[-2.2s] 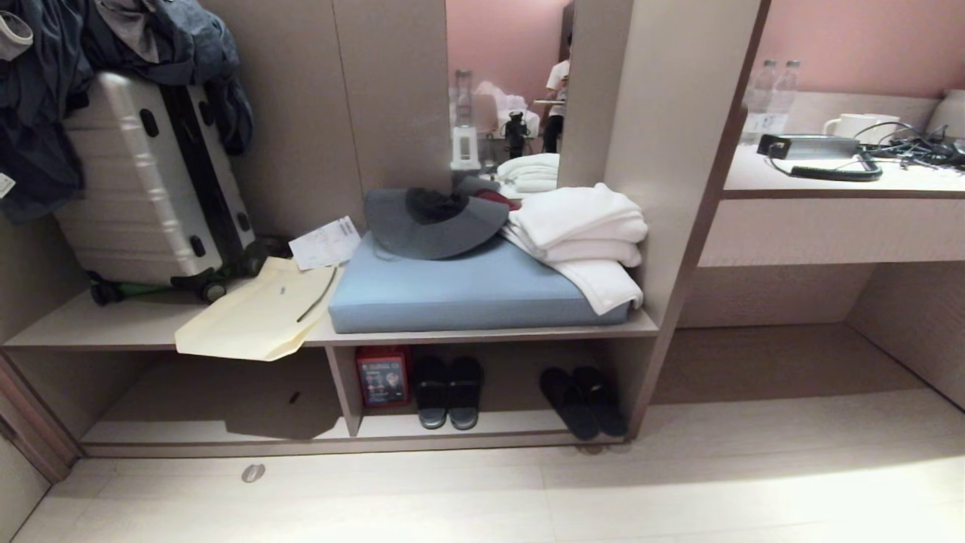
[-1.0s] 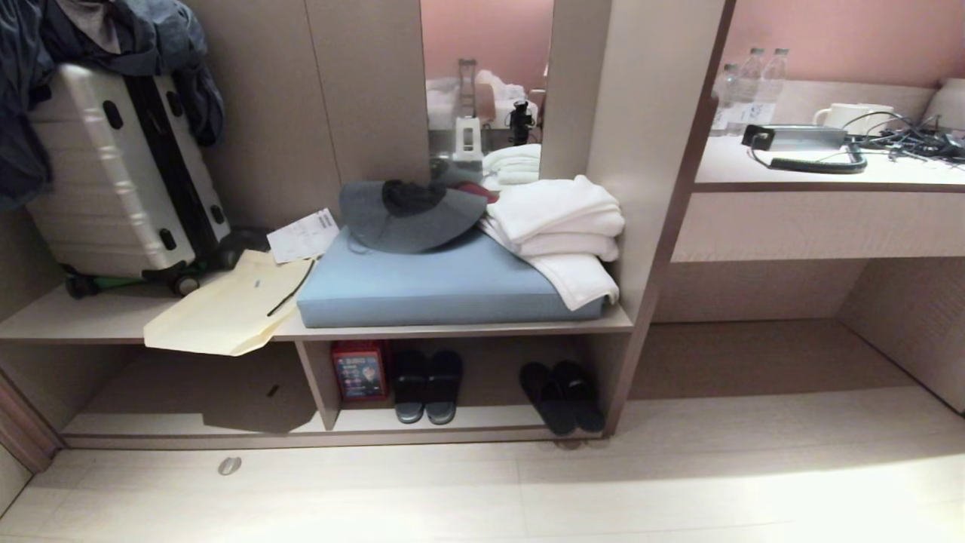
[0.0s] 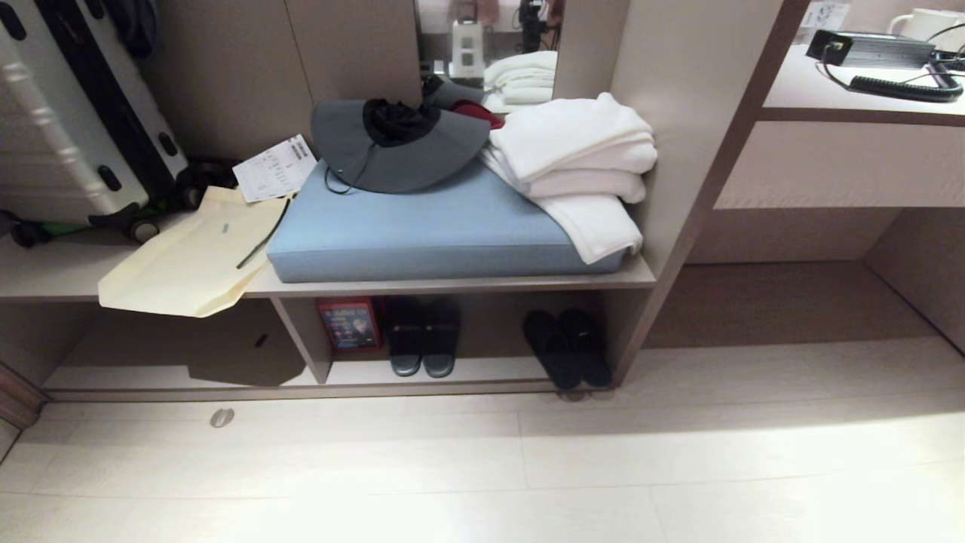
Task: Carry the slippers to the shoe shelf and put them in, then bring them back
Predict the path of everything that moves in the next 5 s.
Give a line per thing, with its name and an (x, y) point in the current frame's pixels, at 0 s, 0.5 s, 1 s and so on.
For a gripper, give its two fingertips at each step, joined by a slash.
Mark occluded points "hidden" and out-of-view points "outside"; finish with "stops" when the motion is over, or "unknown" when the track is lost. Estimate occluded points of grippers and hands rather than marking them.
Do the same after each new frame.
pair of dark grey fabric slippers: (567, 348) (571, 323) (576, 298) (583, 273) (593, 245) (603, 217) (616, 185) (638, 144) (660, 103) (693, 64) (724, 33)

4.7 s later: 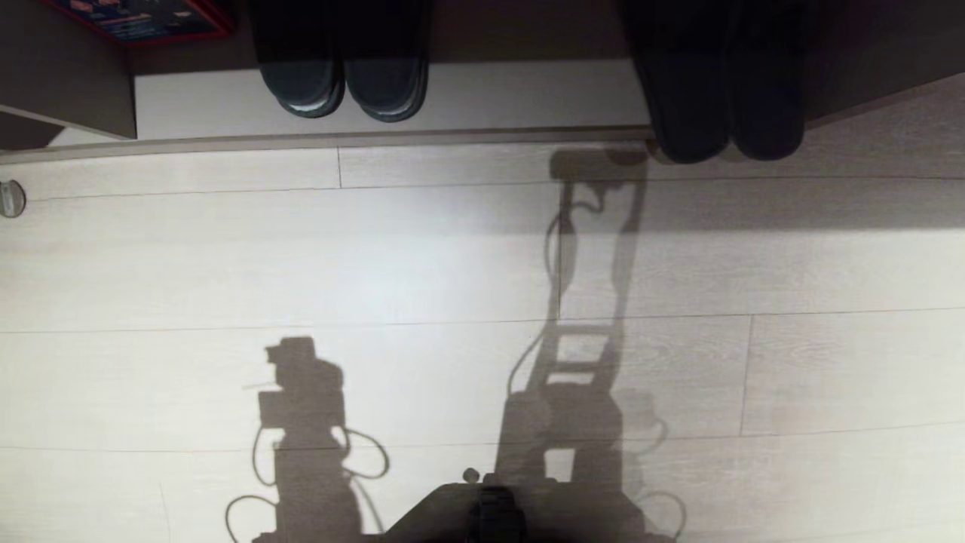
pair of dark grey fabric slippers: (709, 45) (736, 24) (736, 24) (736, 24) (736, 24) (736, 24) (736, 24) (736, 24) (736, 24) (734, 30) (728, 49)
robot's right gripper: outside outside outside outside (836, 254)/(838, 253) (778, 159)/(817, 149) (736, 87)/(812, 74) (724, 35)/(816, 24) (708, 8)/(803, 0) outside outside

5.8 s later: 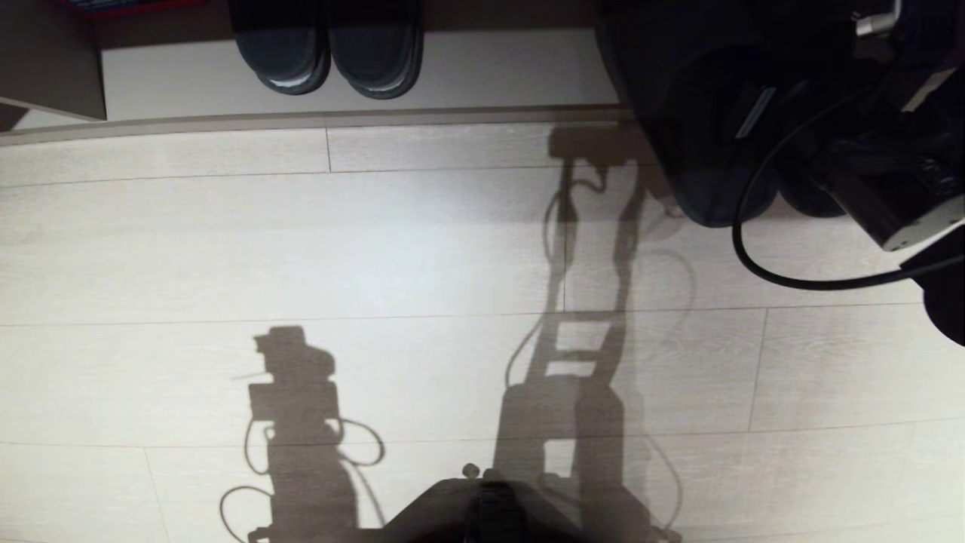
pair of dark grey fabric slippers: (719, 78) (817, 158) (901, 277) (930, 388) (921, 452) (905, 483) (897, 495) stops
robot's right gripper: (734, 54)/(737, 53) (796, 128)/(800, 128) (953, 235)/(956, 234) outside outside outside stops

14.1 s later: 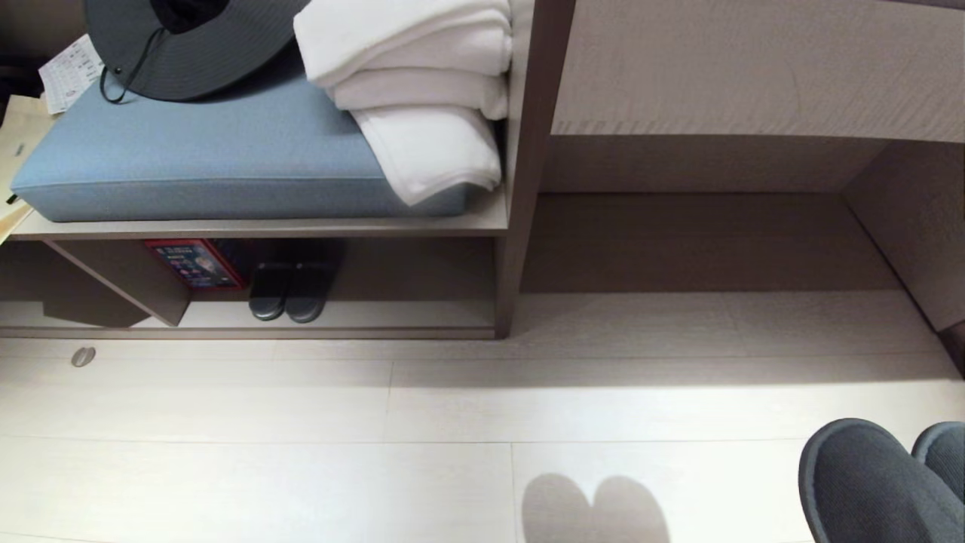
pair of dark grey fabric slippers: (897, 495) (897, 495) (897, 495) (897, 495) (896, 495) (896, 495) (896, 495) (894, 495) (894, 495) (911, 467) (886, 335)
robot's right gripper: outside outside outside outside outside outside outside outside outside outside (892, 325)/(894, 324)

